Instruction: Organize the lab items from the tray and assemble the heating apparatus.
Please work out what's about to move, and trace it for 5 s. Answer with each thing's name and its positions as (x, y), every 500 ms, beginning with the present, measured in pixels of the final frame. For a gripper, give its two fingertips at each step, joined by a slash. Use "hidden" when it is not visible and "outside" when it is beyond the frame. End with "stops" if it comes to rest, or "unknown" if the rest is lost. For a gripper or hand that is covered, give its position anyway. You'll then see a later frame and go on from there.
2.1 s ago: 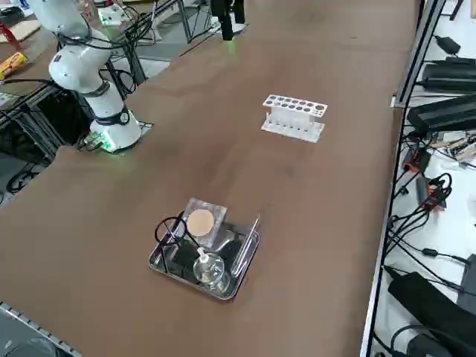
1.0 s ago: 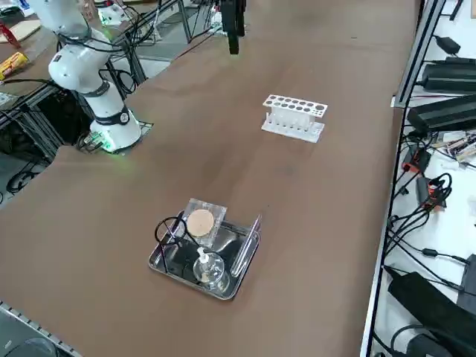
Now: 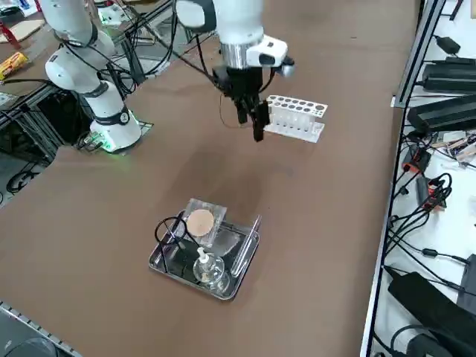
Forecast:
gripper: (259, 140)/(243, 123) (262, 173)/(240, 157) (261, 199)/(235, 187) (275, 212)/(251, 200) (275, 223)/(254, 212) (272, 222)/(251, 211) (270, 222)/(250, 212) (267, 225)/(250, 215) (267, 227)/(251, 219) (265, 227)/(253, 221) (263, 226)/(257, 222)

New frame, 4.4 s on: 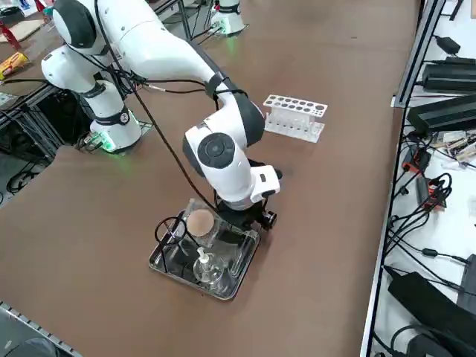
clear glass test tube: (246, 245) (250, 244) (253, 243) (269, 211) (289, 170) (303, 135) (314, 106) hidden hidden hidden hidden
gripper: (266, 228)/(253, 221) (263, 226)/(256, 222) (268, 224)/(261, 221) (287, 203)/(280, 202) (304, 153)/(297, 152) (318, 104)/(311, 103) (328, 70)/(321, 69) (331, 57)/(324, 56) (333, 54)/(326, 52) (330, 63)/(324, 62) (329, 68)/(323, 67)

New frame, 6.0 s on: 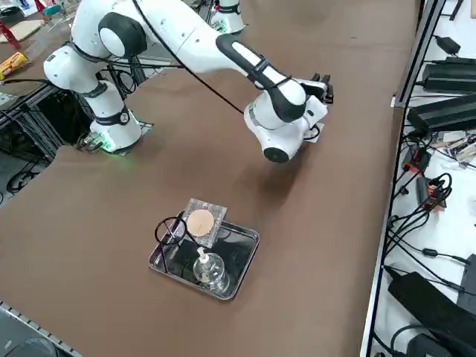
gripper: (326, 76)/(320, 75) (333, 77)/(316, 74) (338, 83)/(313, 76) (328, 103)/(302, 93) (314, 120)/(287, 104) (287, 158)/(265, 132) (245, 211)/(237, 177) (224, 244)/(228, 209) (221, 265)/(229, 231) (212, 271)/(221, 239) (207, 275)/(214, 246)

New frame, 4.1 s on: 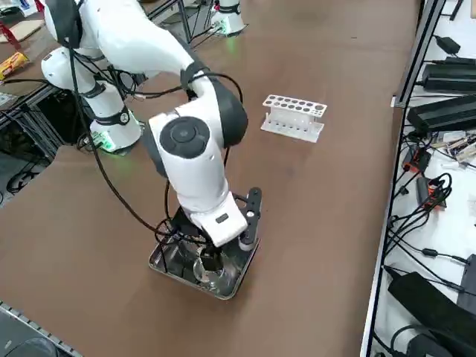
glass alcohol lamp: (209, 268) (209, 268) (209, 268) (209, 268) (209, 268) (209, 268) (210, 268) (218, 249) (232, 210) (246, 171) (249, 156)
gripper: (219, 268)/(227, 234) (211, 272)/(219, 241) (206, 275)/(213, 249) (205, 274)/(211, 251) (204, 275)/(210, 254) (204, 273)/(209, 256) (205, 270)/(208, 259) (209, 265)/(212, 254) (237, 208)/(240, 197) (251, 160)/(255, 151) (241, 151)/(245, 143)

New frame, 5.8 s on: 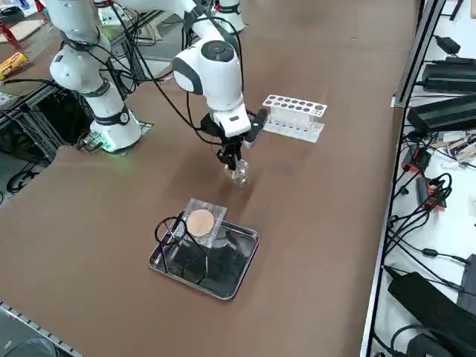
gripper: (233, 167)/(237, 161) (239, 165)/(242, 158) (238, 169)/(242, 161) (237, 166)/(248, 146) (214, 179)/(228, 158) (186, 200)/(203, 182) (176, 217)/(195, 203) (177, 222)/(193, 211) (179, 230)/(194, 221) (175, 234)/(192, 225) (178, 235)/(194, 228)

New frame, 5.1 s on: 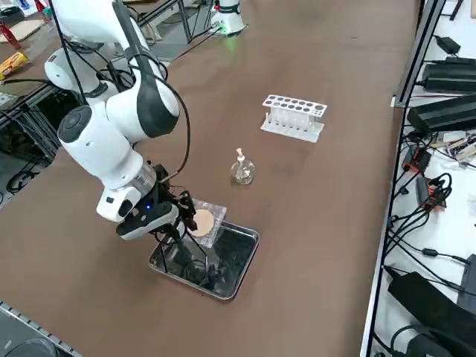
black wire tripod stand: (178, 245) (177, 244) (176, 244) (183, 240) (192, 235) (202, 230) (215, 198) (228, 167) (242, 135) (236, 148) (234, 154)
gripper: (178, 236)/(194, 228) (180, 237)/(193, 231) (181, 238)/(191, 233) (186, 236)/(190, 234) (193, 236)/(197, 234) (209, 216)/(213, 214) (220, 169)/(223, 167) (253, 126)/(255, 124) (252, 120)/(253, 119) (242, 136)/(243, 135) (242, 141)/(243, 139)

